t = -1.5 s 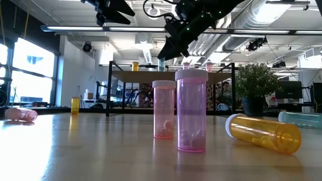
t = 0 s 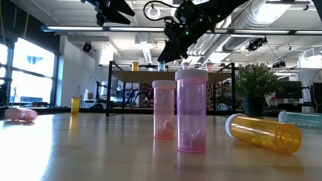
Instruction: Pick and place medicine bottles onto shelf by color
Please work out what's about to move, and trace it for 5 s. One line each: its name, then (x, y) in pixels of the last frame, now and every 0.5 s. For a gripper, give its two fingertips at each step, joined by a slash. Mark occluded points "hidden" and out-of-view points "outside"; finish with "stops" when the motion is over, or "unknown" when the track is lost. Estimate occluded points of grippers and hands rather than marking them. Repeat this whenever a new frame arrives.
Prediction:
pink pill bottle: (164, 110) (164, 110) (164, 110) (164, 110) (164, 110) (164, 110) (164, 110) (164, 110) (164, 109) (165, 108) (169, 97)
robot's left gripper: (130, 23)/(135, 16) (130, 23)/(135, 15) (132, 19)/(135, 11) (127, 27)/(125, 15) (125, 42)/(119, 28) (136, 61)/(126, 45) (157, 104)/(148, 94) (175, 122)/(173, 118) (171, 129)/(170, 128) (170, 129)/(169, 129) (172, 127)/(171, 125)
robot's right gripper: (159, 61)/(161, 63) (158, 58)/(161, 60) (159, 34)/(162, 38) outside/(172, 4) outside outside outside outside outside outside outside

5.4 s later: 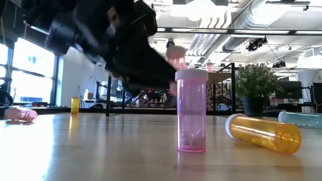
pink pill bottle: (177, 71) (169, 39) (158, 30) (153, 31) stops
robot's left gripper: (182, 89)/(183, 83) (171, 54)/(172, 49) (161, 43)/(161, 38) (155, 41)/(155, 37) stops
robot's right gripper: outside outside outside outside/(184, 0) outside/(200, 1) outside/(196, 7) (172, 3)/(171, 18) (152, 10)/(152, 24) (148, 16)/(148, 30) (148, 18)/(148, 27) (148, 20)/(148, 26)

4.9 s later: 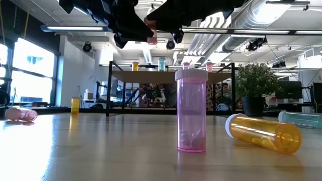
pink pill bottle: (151, 30) (151, 32) (160, 30) (189, 21) (221, 31) (213, 55) (212, 66) stops
robot's left gripper: (153, 40)/(154, 36) (152, 42)/(153, 38) (151, 40)/(153, 31) (150, 41)/(152, 34) (149, 45)/(152, 38) (148, 45)/(151, 39) (148, 46)/(151, 39) (148, 46)/(151, 40) (148, 46)/(151, 40) (148, 46)/(151, 40) (142, 47)/(145, 41)
robot's right gripper: (148, 20)/(148, 26) (148, 23)/(149, 29) (158, 20)/(159, 25) (190, 3)/(192, 6) (219, 25)/(221, 27) (211, 50)/(213, 52) (209, 60)/(211, 61) (209, 60)/(212, 62) (209, 60)/(213, 62) (211, 52)/(215, 54) (216, 36)/(219, 41)

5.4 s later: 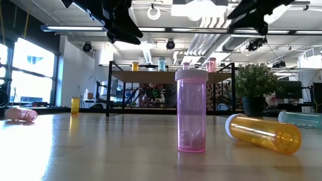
purple pill bottle: (192, 111) (192, 111) (192, 111) (192, 111) (191, 111) (191, 111) (191, 111) (187, 107) (168, 73) (152, 27) (180, 21)
robot's left gripper: (140, 44)/(143, 37) (136, 47)/(136, 39) (129, 36)/(128, 20) (103, 41)/(99, 23) (100, 41)/(95, 22) (100, 41)/(95, 23) (101, 42)/(97, 25) (101, 42)/(97, 25) (106, 44)/(104, 30) (112, 34)/(111, 22) (114, 27)/(114, 17)
robot's right gripper: (227, 20)/(230, 28) (234, 4)/(236, 17) outside outside (208, 2)/(180, 35) (202, 67)/(176, 84) (200, 86)/(176, 97) (193, 89)/(181, 95) (167, 54)/(162, 64) (150, 17)/(154, 25) (178, 13)/(181, 17)

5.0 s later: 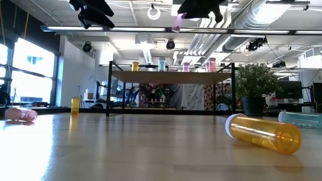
purple pill bottle: (180, 21) (187, 35) (189, 46) (188, 55) (187, 64) stops
robot's left gripper: (114, 27)/(114, 17) (114, 30)/(117, 23) (113, 32)/(118, 26) (113, 36)/(119, 30) (113, 36)/(119, 30) (113, 36)/(119, 30) (111, 38)/(117, 33) (86, 57)/(94, 56) (76, 68)/(80, 66) (74, 78)/(71, 77) (78, 89)/(75, 90)
robot's right gripper: (178, 13)/(181, 17) (187, 32)/(190, 34) (186, 45)/(188, 47) (185, 57)/(188, 58) (185, 62)/(187, 63) (185, 63)/(188, 64) (186, 58)/(189, 60) (190, 36)/(194, 39) (197, 25)/(201, 27) stops

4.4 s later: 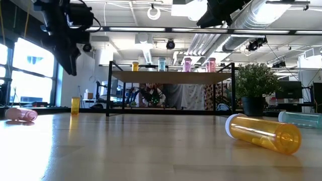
amber pill bottle: (75, 106) (75, 106) (75, 106) (75, 106) (75, 106) (72, 99) (84, 67) (109, 46) (127, 52) (132, 60) (132, 64)
robot's left gripper: (75, 75)/(71, 74) (79, 87)/(76, 88) (78, 91)/(76, 92) (77, 100)/(76, 100) (78, 100)/(77, 101) (77, 98)/(77, 98) (80, 64)/(81, 63) (109, 35)/(111, 34) (128, 49)/(130, 48) (133, 57)/(134, 56) (132, 60)/(133, 59)

